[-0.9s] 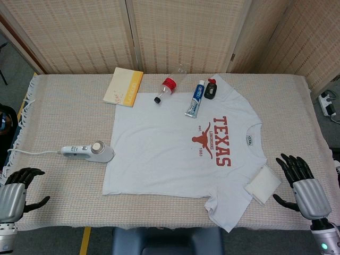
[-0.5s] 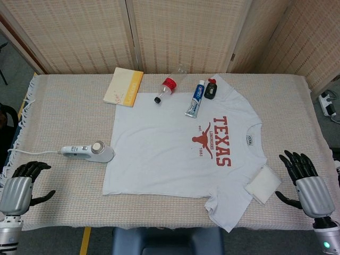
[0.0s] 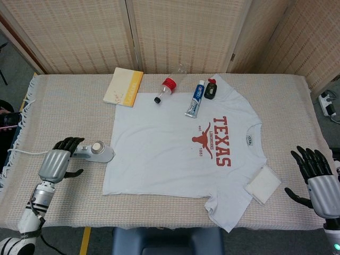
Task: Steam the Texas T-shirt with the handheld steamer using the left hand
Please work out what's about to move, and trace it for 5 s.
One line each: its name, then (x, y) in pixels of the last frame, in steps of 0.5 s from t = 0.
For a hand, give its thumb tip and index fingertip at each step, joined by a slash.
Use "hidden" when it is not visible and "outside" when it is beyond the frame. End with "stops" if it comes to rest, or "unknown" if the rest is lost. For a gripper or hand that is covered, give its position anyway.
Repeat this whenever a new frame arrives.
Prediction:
white handheld steamer: (90, 152) (90, 152) (90, 152) (91, 152) (95, 149) (121, 157) (141, 164) (140, 163) (114, 148) (123, 148) (144, 153)
left robot hand: (83, 170)/(84, 139) (84, 157)/(86, 136) (82, 154)/(83, 142) (84, 154)/(84, 143) (87, 152)/(87, 141) (111, 158)/(114, 146) (131, 164)/(136, 153) (131, 162)/(137, 152) (105, 150)/(108, 139) (114, 149)/(118, 138) (136, 152)/(141, 142)
right robot hand: (285, 189)/(291, 151) (287, 189)/(293, 151) (283, 190)/(289, 153) (272, 192)/(273, 158) (245, 186)/(234, 166) (224, 187)/(208, 173) (220, 190)/(204, 176) (219, 192)/(203, 180) stops

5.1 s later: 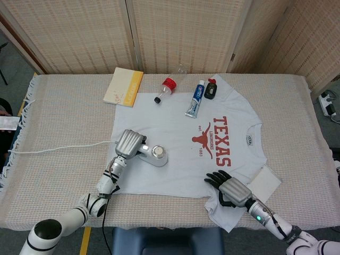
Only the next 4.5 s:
white handheld steamer: (146, 153) (121, 140) (97, 134) (118, 155) (128, 167) (113, 162) (84, 156) (79, 148) stops
left robot hand: (139, 152)/(144, 142) (115, 142)/(116, 131) (89, 139)/(88, 127) (109, 157)/(113, 146) (118, 167)/(123, 156) (103, 163)/(109, 152) (75, 158)/(76, 146) (70, 151)/(69, 140) (72, 152)/(68, 125) (67, 158)/(59, 125)
right robot hand: (220, 192)/(204, 180) (219, 193)/(203, 180) (220, 192)/(204, 179) (220, 192)/(204, 179) (220, 193)/(204, 180) (218, 193)/(202, 180) (219, 193)/(203, 180) (229, 189)/(212, 173) (235, 186)/(218, 169) (239, 183)/(223, 166)

